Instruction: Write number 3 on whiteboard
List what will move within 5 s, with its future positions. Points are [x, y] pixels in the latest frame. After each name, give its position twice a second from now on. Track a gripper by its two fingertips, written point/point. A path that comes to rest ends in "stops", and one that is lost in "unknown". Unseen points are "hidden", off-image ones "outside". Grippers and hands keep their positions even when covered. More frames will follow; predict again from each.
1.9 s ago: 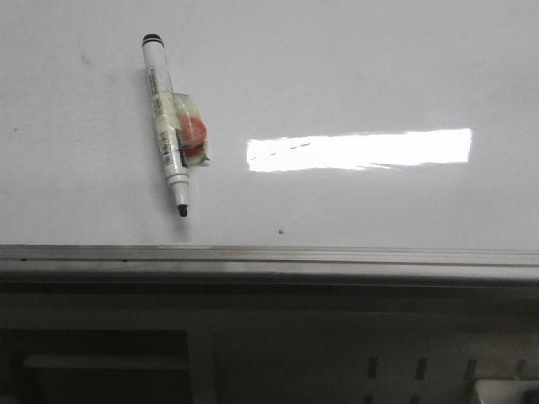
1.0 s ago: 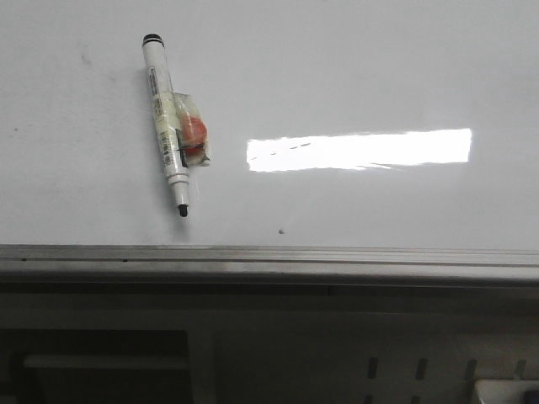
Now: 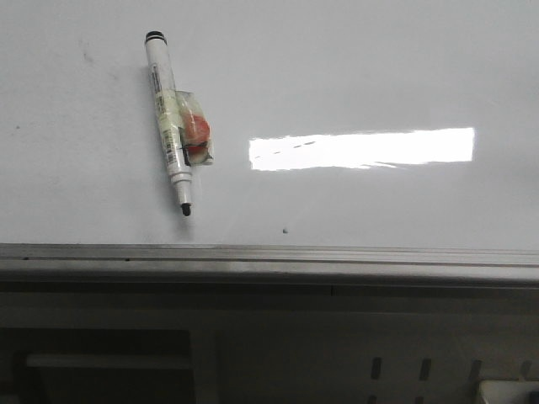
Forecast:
white marker with taped red magnet: [168, 125] [168, 125] [168, 125] [175, 123] [202, 70] [153, 65] [137, 79] [135, 84] [138, 34] [232, 8] [272, 38]
left gripper: outside [15, 72]/[0, 105] [145, 139]/[99, 161] [196, 177]/[157, 188] [191, 174]/[159, 174] [116, 213]/[91, 199] [92, 225]/[66, 213] [79, 205]/[51, 200] [20, 38]/[9, 51] outside outside
right gripper: outside outside outside outside outside outside outside [103, 131]/[111, 96] [115, 54]/[122, 30] [221, 9]/[223, 6] [261, 45]/[263, 28]

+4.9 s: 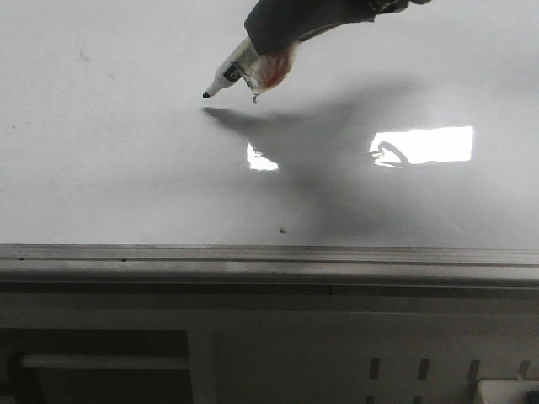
white marker with taped red magnet: [266, 39] [296, 36] [289, 71] [277, 76] [259, 38] [240, 0] hidden hidden hidden hidden hidden
right gripper: [255, 45]/[257, 29] [286, 45]/[286, 27] [278, 78]/[279, 61] [274, 98]/[275, 81] outside outside outside outside outside outside outside

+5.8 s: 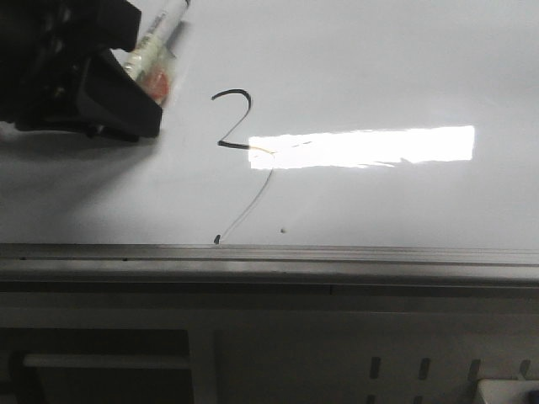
white marker with taped red magnet: [146, 57] [164, 63] [167, 64] [180, 82] [186, 104] [186, 108] [184, 107] stops
left gripper: [157, 125]/[133, 135] [172, 130]/[149, 139] [176, 127]/[151, 137] [196, 125]/[154, 137] [217, 119]/[138, 135] [183, 79]/[105, 96] outside outside outside outside outside

